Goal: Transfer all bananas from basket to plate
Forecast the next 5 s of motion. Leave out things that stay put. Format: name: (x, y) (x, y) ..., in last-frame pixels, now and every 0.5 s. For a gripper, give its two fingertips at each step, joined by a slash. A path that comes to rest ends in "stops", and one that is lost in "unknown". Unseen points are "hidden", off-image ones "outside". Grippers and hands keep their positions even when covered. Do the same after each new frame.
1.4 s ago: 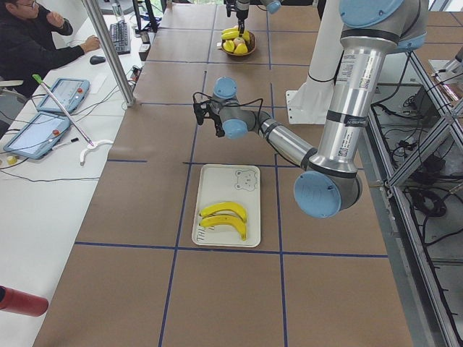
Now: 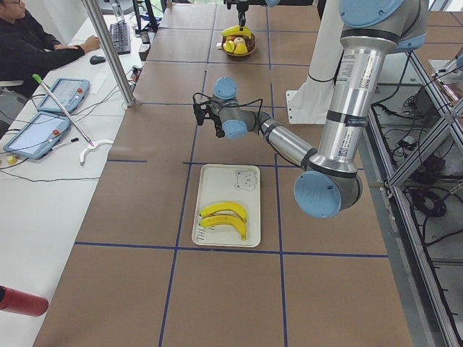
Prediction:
yellow banana: (237, 32) (236, 34) (235, 37) (238, 44) (247, 57) (253, 67) (254, 68) (255, 68) (252, 72) (247, 85) (235, 121)
robot's left gripper: (217, 135)/(213, 117) (217, 133)/(212, 115) (220, 110)/(215, 92) (230, 85)/(224, 66) (233, 74)/(228, 56) (238, 75)/(232, 57) (241, 74)/(236, 58) (240, 69)/(238, 62) (240, 70)/(238, 64) (229, 91)/(227, 85) (213, 137)/(212, 131)
robot's right gripper: (241, 31)/(240, 28) (239, 23)/(238, 21) (237, 28)/(236, 28) (243, 50)/(242, 51) (252, 60)/(251, 61) (255, 63)/(254, 64) (255, 63)/(254, 64) (255, 63)/(254, 64) (256, 58)/(253, 61) (253, 55)/(251, 58) (243, 50)/(243, 49)

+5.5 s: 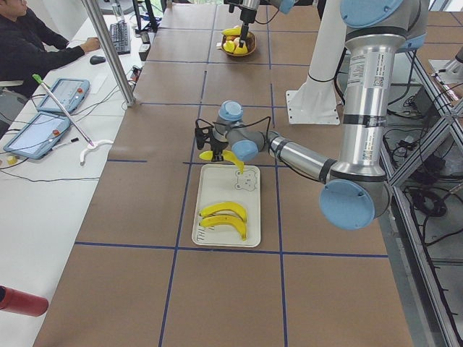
yellow banana: (223, 158) (224, 169) (226, 181) (228, 193) stops
robot's left gripper: (216, 173)/(214, 167) (219, 187)/(217, 181) (219, 186)/(216, 169) (222, 167)/(218, 149) (221, 156)/(216, 138) (221, 154)/(216, 136) (221, 153)/(216, 135) (220, 151)/(215, 133) stops
robot's right gripper: (240, 47)/(239, 42) (237, 40)/(236, 34) (238, 36)/(237, 29) (242, 33)/(240, 24) (239, 30)/(237, 20) (238, 32)/(237, 20) (239, 34)/(238, 23) (241, 36)/(239, 25) stops

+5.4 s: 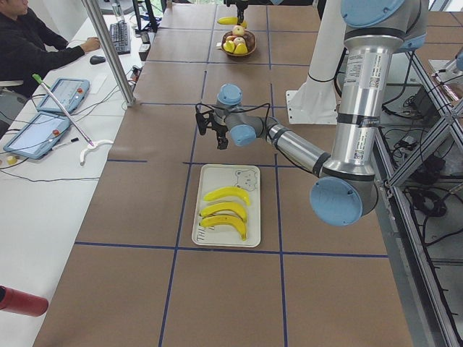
yellow banana: (232, 22) (235, 37) (237, 52) (240, 65) (242, 66) (245, 67) (244, 73) (237, 87) (230, 102) (227, 123) (227, 150)
robot's left gripper: (219, 148)/(214, 130) (218, 142)/(213, 124) (221, 114)/(214, 97) (228, 83)/(220, 66) (235, 78)/(228, 61) (241, 75)/(234, 57) (241, 72)/(237, 61) (239, 71)/(237, 64) (229, 93)/(226, 86) (217, 145)/(215, 138) (221, 173)/(219, 166)
robot's right gripper: (238, 25)/(238, 20) (228, 31)/(228, 29) (233, 50)/(233, 49) (247, 67)/(246, 68) (252, 68)/(251, 70) (252, 69)/(251, 70) (253, 68)/(252, 70) (254, 63)/(252, 67) (248, 55)/(246, 58) (236, 42)/(236, 45) (233, 39)/(233, 41)

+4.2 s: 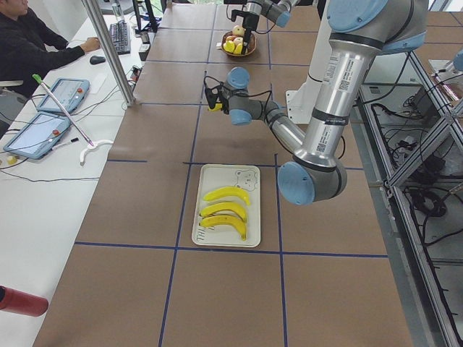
yellow banana: (226, 108) (227, 135) (228, 163) (228, 177) stops
robot's left gripper: (220, 116)/(218, 109) (219, 163)/(217, 156) (221, 176)/(219, 169) (223, 174)/(219, 157) (206, 181)/(206, 161) (197, 221)/(203, 197) (211, 249)/(216, 222) (217, 254)/(219, 227) stops
robot's right gripper: (242, 50)/(241, 53) (234, 39)/(234, 41) (232, 39)/(233, 41) (228, 34)/(228, 35) (221, 23)/(220, 18) (218, 5)/outside outside outside outside stops

